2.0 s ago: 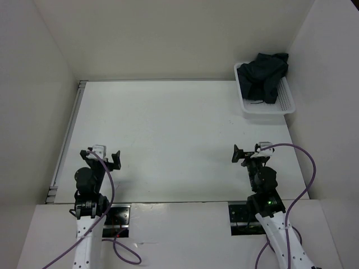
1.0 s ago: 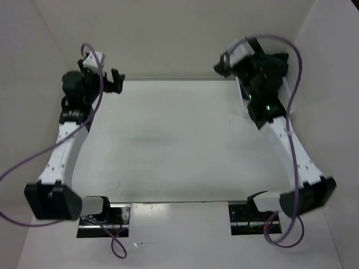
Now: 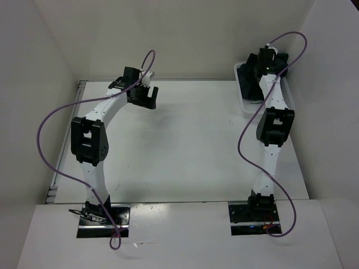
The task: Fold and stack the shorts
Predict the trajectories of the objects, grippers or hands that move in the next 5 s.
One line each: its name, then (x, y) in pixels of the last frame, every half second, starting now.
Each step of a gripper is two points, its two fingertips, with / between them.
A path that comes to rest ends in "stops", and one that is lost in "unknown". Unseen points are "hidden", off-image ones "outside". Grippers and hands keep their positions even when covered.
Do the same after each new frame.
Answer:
dark shorts: (262, 77) (262, 77) (262, 76) (262, 74) (252, 68) (212, 74) (174, 120) (167, 118) (167, 118) (167, 118) (166, 110)
robot's left gripper: (141, 103)/(155, 107) (142, 101)/(157, 106) (145, 101)/(160, 106) (145, 101)/(160, 106) (144, 81)/(160, 87) (108, 68)/(129, 72) (99, 82)/(120, 85) (134, 150)/(148, 159) (137, 157)/(150, 168) (142, 164)/(143, 164) (138, 155)/(138, 155)
robot's right gripper: (245, 72)/(258, 78) (245, 82)/(256, 88) (248, 87)/(248, 87) (243, 71)/(243, 71) (263, 18)/(263, 18) outside (182, 54)/(200, 53) (208, 117)/(219, 117) (207, 122)/(217, 123) (204, 121)/(215, 122) (204, 116)/(204, 116)

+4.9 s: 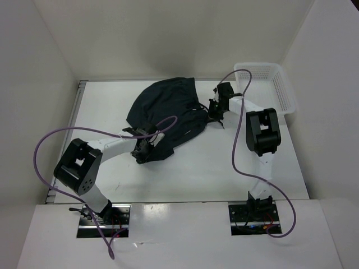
dark shorts: (167, 117) (163, 69) (169, 112) (174, 142) (175, 150) (175, 148) (171, 138) (167, 128) stops
robot's left gripper: (141, 160)/(141, 160) (104, 57)/(104, 57) (121, 137)/(121, 137) (118, 168)/(127, 175) (123, 136)/(138, 143) (128, 146)/(138, 151) (123, 124)/(133, 127) (123, 108)/(135, 111) (129, 93)/(142, 95) (134, 83)/(147, 85) (144, 94)/(146, 94)
robot's right gripper: (205, 121)/(205, 121) (200, 45)/(200, 45) (214, 120)/(214, 120) (216, 152)/(223, 143) (217, 132)/(224, 124) (212, 129)/(212, 128) (211, 104)/(212, 104) (202, 95)/(207, 93) (202, 128)/(209, 125) (206, 139)/(213, 135) (209, 141)/(215, 137)

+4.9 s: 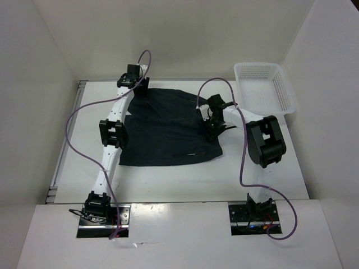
dark shorts: (168, 128) (169, 128) (168, 127) (167, 125) (167, 125) (167, 125) (166, 128) (164, 136) (163, 141) stops
robot's left gripper: (141, 93)/(147, 95) (147, 88)/(147, 88) (135, 77)/(150, 79) (120, 78)/(138, 81) (119, 157)/(135, 162) (117, 162)/(129, 164) (125, 167)/(125, 167) (115, 175)/(117, 176) (112, 104)/(128, 107) (136, 89)/(150, 93) (137, 99)/(144, 101)
robot's right gripper: (208, 142)/(215, 137) (211, 137)/(218, 131) (211, 141)/(220, 133) (209, 135)/(222, 130) (212, 147)/(223, 147) (211, 149)/(218, 150) (214, 150)/(214, 150) (210, 169)/(217, 162) (203, 121)/(214, 113) (208, 108)/(218, 105) (209, 111)/(220, 108)

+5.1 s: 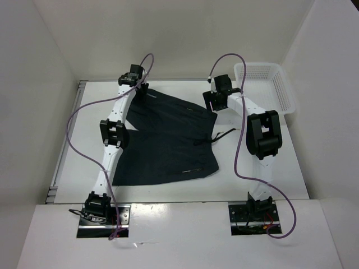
dark shorts: (162, 141) (161, 142) (162, 142) (162, 142) (163, 142) (165, 142) (166, 150) (166, 158) (164, 161) stops
robot's left gripper: (135, 101)/(142, 103) (126, 97)/(141, 100) (129, 86)/(144, 89) (135, 95)/(142, 96) (139, 97)/(139, 97) (134, 87)/(134, 87) (131, 121)/(131, 121) (124, 153)/(124, 153) (119, 168)/(130, 173) (112, 171)/(125, 176) (112, 172)/(125, 177)
robot's right gripper: (209, 111)/(221, 108) (203, 111)/(215, 107) (203, 114)/(214, 109) (203, 117)/(212, 114) (208, 114)/(208, 114) (208, 105)/(208, 105) (205, 122)/(205, 122) (204, 151)/(204, 151) (211, 167)/(210, 155) (199, 166)/(199, 154) (205, 174)/(204, 163)

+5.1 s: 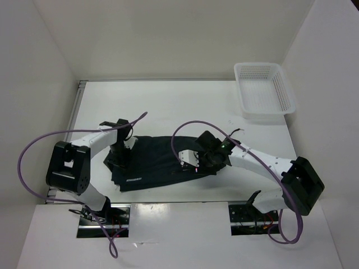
dark shorts: (164, 161) (164, 161) (163, 157) (163, 147) (163, 145) (167, 154) (167, 159) (167, 162) (167, 162) (161, 155) (160, 132)
robot's left gripper: (113, 171)/(125, 175) (122, 178)/(122, 178) (122, 157)/(122, 157) (117, 105)/(117, 105) (120, 122)/(120, 122) (124, 168)/(124, 168) (127, 177)/(127, 177) (127, 178)/(131, 182) (137, 175)/(143, 181) (125, 169)/(132, 174) (125, 135)/(132, 139)
robot's right gripper: (205, 173)/(204, 163) (206, 168)/(206, 168) (205, 159)/(205, 159) (207, 113)/(207, 113) (210, 114)/(210, 114) (206, 154)/(206, 154) (212, 163)/(210, 153) (199, 135)/(204, 123) (203, 145)/(204, 143) (200, 135)/(201, 134) (193, 114)/(197, 113)

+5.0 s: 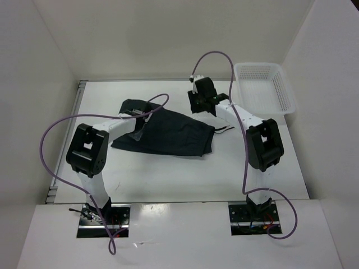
robot's left gripper: (125, 134)/(133, 138) (97, 135)/(106, 137) (100, 125)/(107, 124) (109, 137)/(115, 134) (108, 139)/(114, 137) (115, 137)/(115, 137) (114, 136)/(114, 136) (114, 135)/(114, 135) (113, 115)/(113, 115) (118, 141)/(118, 141) (112, 149)/(112, 149)
robot's right gripper: (192, 109)/(196, 108) (187, 131)/(191, 126) (187, 134)/(190, 129) (192, 138)/(195, 134) (192, 139)/(195, 133) (194, 150)/(195, 141) (194, 160)/(195, 149) (197, 151)/(197, 150) (194, 131)/(194, 131) (207, 128)/(207, 128) (204, 142)/(204, 142)

